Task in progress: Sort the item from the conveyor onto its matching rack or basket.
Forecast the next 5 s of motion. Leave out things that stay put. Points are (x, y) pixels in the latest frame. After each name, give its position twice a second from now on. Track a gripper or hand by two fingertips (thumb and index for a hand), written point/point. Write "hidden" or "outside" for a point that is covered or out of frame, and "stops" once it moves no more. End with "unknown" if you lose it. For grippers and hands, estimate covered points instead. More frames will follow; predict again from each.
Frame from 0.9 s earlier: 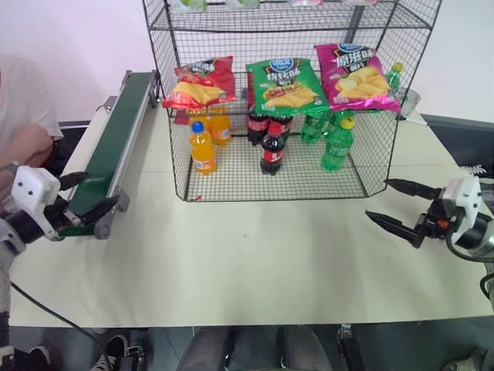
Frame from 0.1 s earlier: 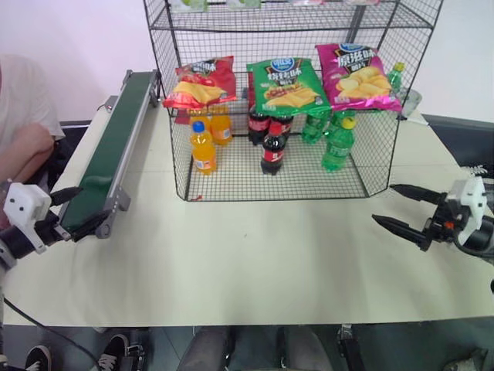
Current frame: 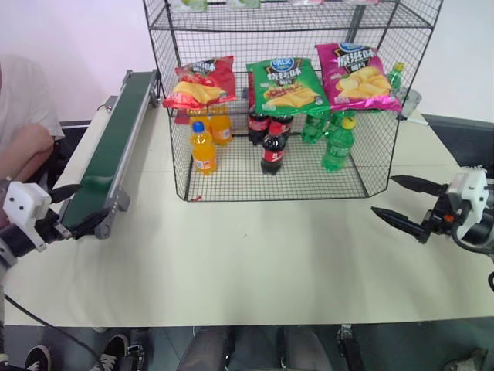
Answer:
red chip bag: (202, 83) (201, 83) (201, 80) (71, 56) (98, 73) (126, 90) (116, 108) (109, 128) (97, 155) (83, 185) (72, 210)
left gripper: (83, 185)/(111, 208) (84, 179)/(114, 202) (83, 185)/(117, 207) (86, 186)/(117, 209) (87, 193)/(117, 217) (87, 199)/(117, 224) (62, 203)/(94, 231) (40, 203)/(71, 234) (40, 205)/(67, 235) (46, 207)/(68, 235) (53, 207)/(71, 236)
right gripper: (390, 178)/(370, 208) (383, 180)/(364, 210) (374, 175)/(354, 205) (374, 173)/(355, 203) (368, 173)/(350, 203) (362, 172)/(345, 203) (347, 172)/(331, 203) (302, 191)/(296, 233) (291, 196)/(287, 240) (292, 193)/(288, 237) (294, 191)/(288, 232)
human hand: (46, 133)/(52, 145) (26, 54)/(42, 62) (181, 80)/(184, 104) (31, 44)/(45, 63) (57, 61)/(64, 77) (83, 79)/(83, 90) (43, 124)/(46, 135) (42, 131)/(48, 143) stops

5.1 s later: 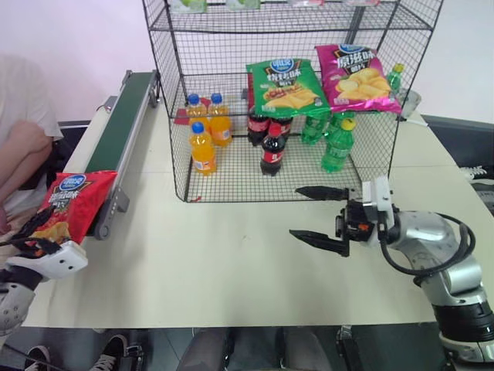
red chip bag: (73, 211) (66, 206) (74, 167) (145, 151) (185, 74) (191, 80) (208, 93) (185, 82) (193, 83) stops
left gripper: (56, 206)/(73, 237) (63, 216)/(66, 223) (56, 166)/(60, 173) (123, 139)/(126, 147) (155, 56)/(160, 67) (184, 70)/(187, 79) (211, 95)/(213, 100) (182, 83)/(185, 90) (198, 84)/(201, 90) (198, 75)/(202, 92) (189, 75)/(205, 106)
right gripper: (295, 190)/(289, 231) (305, 185)/(296, 223) (326, 173)/(315, 209) (357, 155)/(340, 188) (371, 145)/(352, 174) (367, 141)/(347, 170) (367, 141)/(345, 170) (366, 141)/(343, 170) (364, 141)/(342, 170) stops

